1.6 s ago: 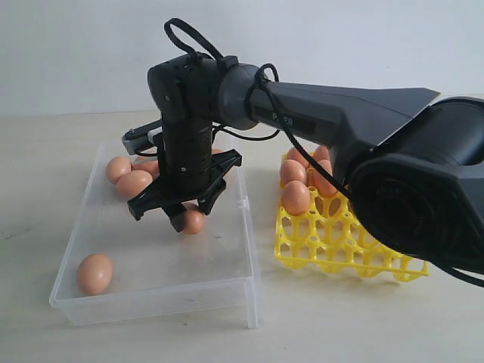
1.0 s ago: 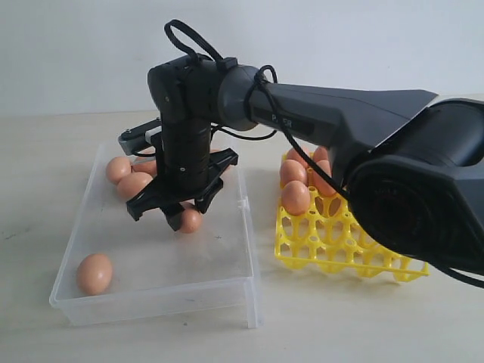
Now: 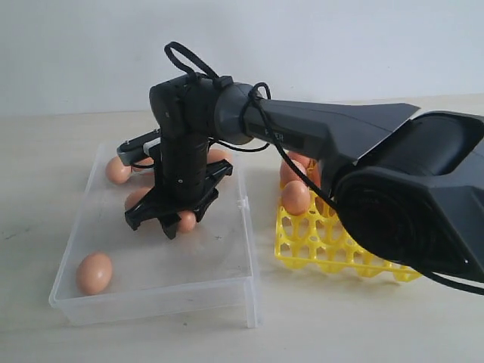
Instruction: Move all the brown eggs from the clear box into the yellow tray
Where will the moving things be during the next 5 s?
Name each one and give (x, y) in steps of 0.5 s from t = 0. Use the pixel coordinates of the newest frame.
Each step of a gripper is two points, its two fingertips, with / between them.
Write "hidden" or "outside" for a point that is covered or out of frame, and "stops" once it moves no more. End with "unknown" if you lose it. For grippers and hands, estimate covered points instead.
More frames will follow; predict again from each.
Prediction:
brown egg: (185, 220) (221, 156) (256, 92) (310, 131) (350, 163) (338, 171) (327, 179) (327, 197) (328, 202) stops
brown egg: (141, 201) (143, 203) (144, 206) (137, 193) (132, 183) (132, 183) (132, 183) (132, 183) (132, 183) (132, 183) hidden
robot's right gripper: (170, 236)/(196, 220) (166, 199)/(193, 184) (244, 116)/(275, 105) (348, 146)/(384, 134) (324, 181)/(355, 168) (314, 193)/(343, 180) (306, 198)/(334, 185) (308, 203)/(345, 183) (322, 71)/(323, 70) (162, 183)/(165, 182) (82, 247)/(141, 248)

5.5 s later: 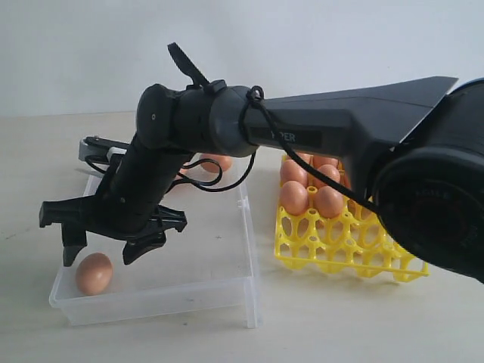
brown egg: (95, 274) (96, 273) (108, 258) (160, 185) hidden hidden (362, 182) (362, 193) (362, 201) stops
robot's right gripper: (68, 258)/(125, 258) (73, 264)/(128, 262) (77, 274)/(116, 274) (148, 188)/(182, 184) (355, 175)/(391, 164) (354, 187)/(388, 177) (348, 204)/(380, 193) (343, 200)/(375, 190) (342, 206)/(383, 190) (330, 66)/(330, 65) (173, 151)/(173, 151)

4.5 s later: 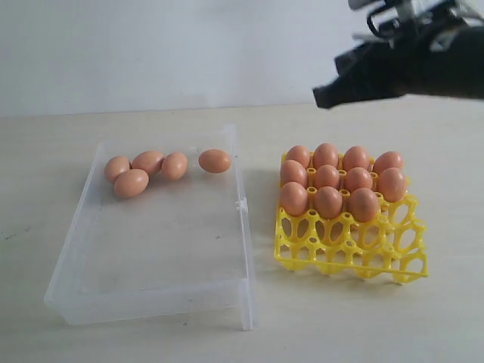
brown egg: (132, 183) hidden hidden hidden hidden (132, 183) (132, 183) (132, 183) (179, 151) (249, 124) (363, 131)
robot's right gripper: (330, 66)/(330, 65) (173, 151)/(173, 151) (130, 196)/(120, 155) (126, 199)/(118, 160) (127, 195)/(122, 157) (131, 206)/(130, 170) (134, 195)/(136, 160) (132, 199)/(136, 170) (140, 196)/(158, 172) (243, 127)/(272, 105) (354, 160)/(390, 147)

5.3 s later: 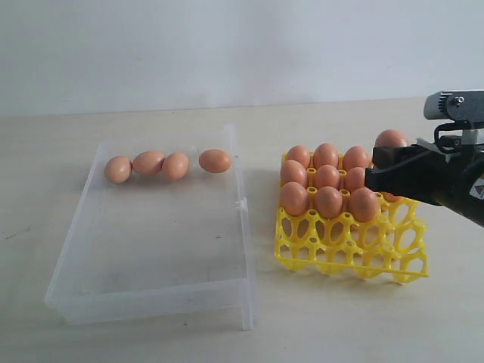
brown egg: (392, 146) (399, 180) (398, 199) (399, 186) (400, 204) stops
robot's right gripper: (374, 155)/(410, 152) (386, 186)/(419, 186) (384, 206)/(417, 205) (386, 193)/(419, 191) (378, 208)/(428, 204) outside (200, 81)/(200, 80) (197, 160)/(209, 128) (192, 183)/(204, 148) (204, 174)/(218, 142) (206, 180)/(220, 149)

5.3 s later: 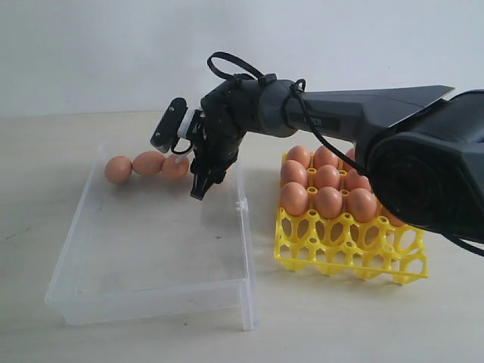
brown egg: hidden hidden (243, 110) (280, 152) (318, 193) (299, 198) (297, 200) (294, 205) (294, 213) (295, 217) (295, 222)
robot's right gripper: (207, 178)/(218, 155) (183, 148)/(201, 127) (229, 131)/(260, 115) (283, 185)/(315, 170) (297, 206)/(327, 195) (279, 207)/(309, 197) (278, 213)/(307, 209) (274, 211)/(302, 212) (277, 221)/(305, 223) (276, 222)/(305, 223) (280, 190)/(310, 189)

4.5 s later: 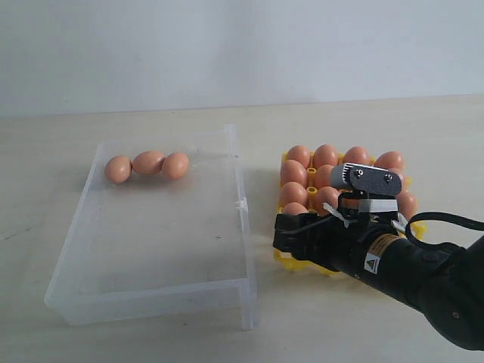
brown egg: (175, 166) (175, 166) (175, 166) (175, 166) (175, 166) (175, 165) (175, 163) (188, 130) (244, 111) (332, 151) (353, 178)
robot's right gripper: (276, 222)/(305, 223) (278, 199)/(310, 199) (252, 57)/(253, 57) (139, 141)/(172, 138) (163, 155)/(200, 167) (160, 154)/(193, 168) (162, 147)/(188, 156) (154, 96)/(185, 96) (226, 93)/(260, 87) (336, 173)/(371, 152) (336, 198)/(368, 178)

